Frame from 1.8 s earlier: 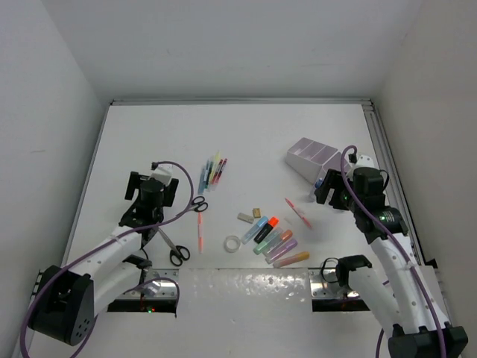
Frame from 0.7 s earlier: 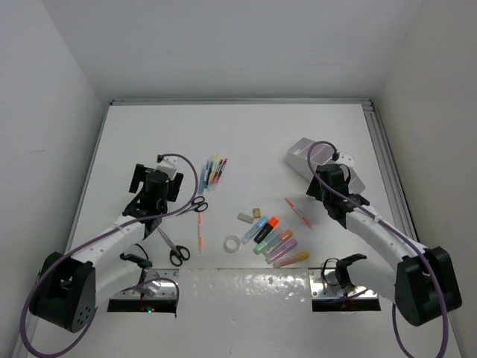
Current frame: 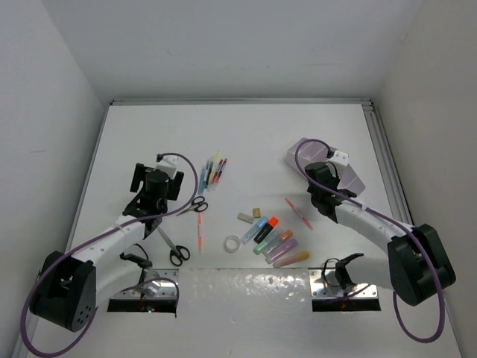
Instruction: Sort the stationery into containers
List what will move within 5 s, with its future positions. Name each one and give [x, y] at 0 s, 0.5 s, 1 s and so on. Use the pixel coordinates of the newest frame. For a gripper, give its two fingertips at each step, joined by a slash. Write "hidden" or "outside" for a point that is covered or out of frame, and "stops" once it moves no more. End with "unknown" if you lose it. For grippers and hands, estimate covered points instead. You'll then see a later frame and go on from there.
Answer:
robot's left gripper: [141, 177]/[168, 182] [142, 177]/[169, 183] [143, 177]/[170, 182] [144, 177]/[171, 183] [144, 177]/[171, 183] [144, 177]/[172, 183] [146, 175]/[174, 181] [148, 175]/[175, 181] [153, 175]/[178, 182] [201, 152]/[205, 153] [197, 169]/[205, 171]
robot's right gripper: [317, 183]/[325, 185] [319, 148]/[328, 151] [363, 171]/[371, 175] [358, 175]/[366, 179] [356, 184]/[363, 189] [353, 178]/[368, 186] [313, 171]/[326, 170] [291, 206]/[303, 201] [288, 206]/[299, 201] [288, 187]/[299, 183] [291, 187]/[302, 184]

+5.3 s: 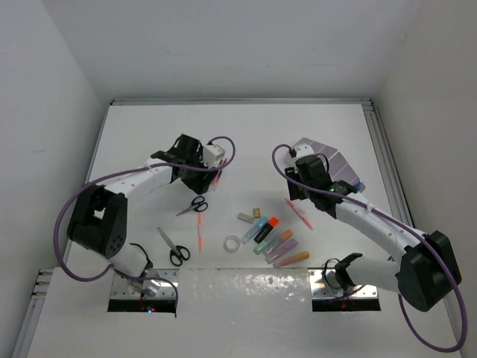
small black-handled scissors: [194, 207] [194, 207] [194, 207] [193, 207] [193, 207] [202, 188] [214, 158] [223, 147] [229, 147] [234, 147] hidden
robot's left gripper: [198, 182]/[207, 191] [203, 201]/[205, 205] [203, 202]/[205, 207] [203, 202]/[205, 206] [205, 205]/[205, 207] [204, 201]/[205, 203] [223, 151]/[224, 153] [234, 136]/[235, 137] [234, 139]/[236, 141] [235, 141]/[237, 143] [234, 144]/[244, 156]
robot's right gripper: [290, 188]/[302, 185] [291, 196]/[302, 193] [294, 199]/[306, 196] [296, 199]/[308, 196] [298, 198]/[311, 195] [297, 199]/[309, 196] [277, 178]/[287, 176] [237, 151]/[247, 147] [233, 150]/[241, 146] [236, 145]/[237, 145] [241, 146]/[242, 146]

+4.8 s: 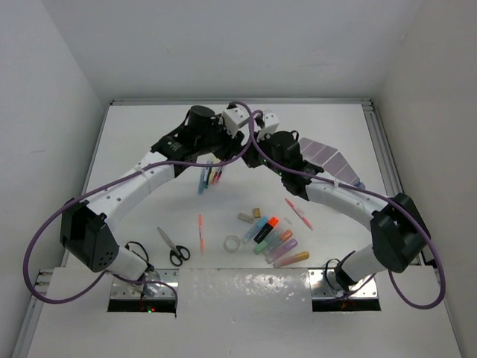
small black-handled scissors: hidden [259, 137] [336, 124] hidden hidden hidden hidden hidden hidden hidden hidden
robot's left gripper: [234, 141]/[241, 149] [227, 138]/[246, 157] [200, 137]/[225, 152] [193, 142]/[219, 155] [191, 143]/[217, 156] [191, 144]/[217, 157] [191, 151]/[211, 167] [180, 219]/[175, 230] [186, 245]/[181, 249] [190, 248]/[186, 252] [190, 248]/[189, 249]
robot's right gripper: [238, 148]/[239, 148] [265, 137]/[266, 137] [340, 128]/[341, 128] [349, 148]/[350, 149] [346, 163]/[347, 163] [337, 162]/[346, 167] [326, 141]/[341, 144] [293, 161]/[309, 159] [298, 176]/[314, 175] [308, 182]/[323, 181] [316, 184]/[333, 185]

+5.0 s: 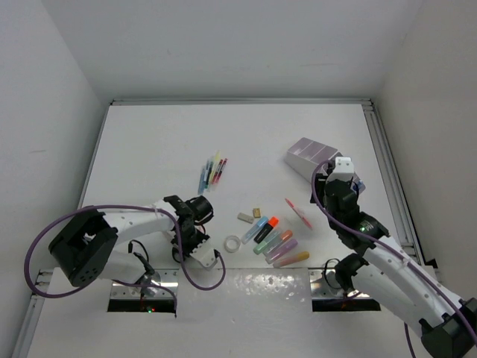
large black-handled scissors: [176, 245] [193, 209] [217, 171] [240, 148] [242, 150] [254, 147] hidden hidden hidden hidden hidden
robot's left gripper: [190, 248]/[189, 249] [194, 235]/[194, 236] [232, 151]/[233, 152] [243, 129]/[244, 130] [247, 135]/[248, 136] [249, 135]/[250, 136] [211, 130]/[235, 145] [188, 140]/[215, 151] stops
robot's right gripper: [316, 184]/[332, 185] [314, 186]/[330, 186] [292, 157]/[307, 155] [260, 152]/[278, 144] [250, 141]/[258, 138] [254, 137]/[255, 137] [314, 126]/[316, 126] [357, 137]/[359, 138] [351, 153]/[352, 154] [340, 156]/[351, 162] [316, 147]/[325, 146]

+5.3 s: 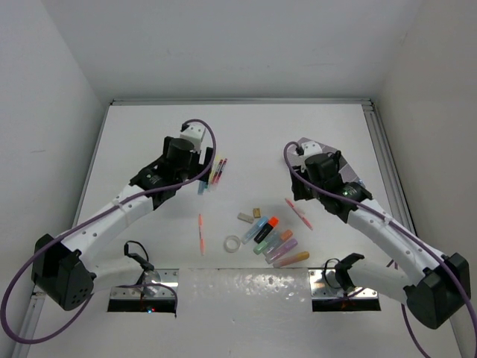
thin orange pen: [201, 235] [201, 235] [201, 235] [201, 235] [203, 233] [200, 206] [194, 181] [190, 176] [189, 173] [187, 172] [185, 171]
robot's left gripper: [181, 158]/[206, 165] [185, 174]/[205, 178] [192, 195]/[202, 195] [196, 227]/[206, 227] [204, 229]/[205, 229] [197, 206]/[198, 206] [194, 176]/[195, 177] [192, 173]/[193, 173] [190, 172]/[191, 173] [187, 174]/[189, 175] [186, 174]/[187, 175]
robot's right gripper: [294, 187]/[307, 183] [295, 199]/[302, 197] [292, 212]/[299, 210] [292, 219]/[298, 217] [294, 221]/[300, 218] [292, 222]/[295, 220] [287, 222]/[291, 219] [288, 203]/[298, 201] [294, 199]/[299, 211] [287, 210]/[290, 220] [288, 218]/[291, 226]

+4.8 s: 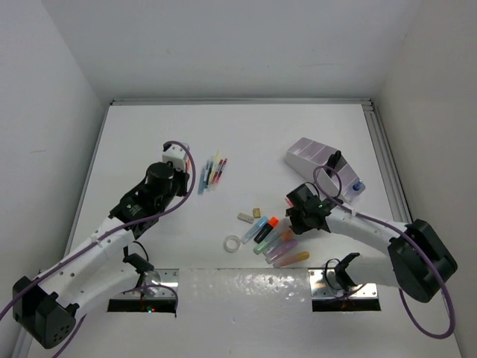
thin orange pen: [186, 172] [185, 171] [184, 171] [183, 170] [182, 170] [181, 170] [179, 169] [178, 169] [188, 171] [211, 175] [226, 172]
small clear pen cap: [288, 221] [288, 220] [288, 220] [288, 220] [288, 220] hidden hidden hidden hidden hidden [238, 131]
robot's left gripper: [186, 174]/[188, 174] [186, 174]/[187, 175] [184, 174]/[186, 174] [183, 174]/[185, 174] [182, 174]/[184, 174] [181, 173]/[182, 173] [179, 172]/[180, 172] [178, 171]/[179, 172] [189, 171]/[190, 171] [214, 169]/[215, 170] [229, 169]/[230, 170]
robot's right gripper: [288, 216]/[291, 225] [288, 216]/[291, 224] [290, 216]/[291, 220] [292, 214]/[293, 216] [293, 208]/[296, 214] [287, 214]/[290, 220] [284, 213]/[286, 219] [284, 214]/[285, 215] [284, 189]/[285, 190] [259, 145]/[260, 145] [237, 133]/[238, 132]

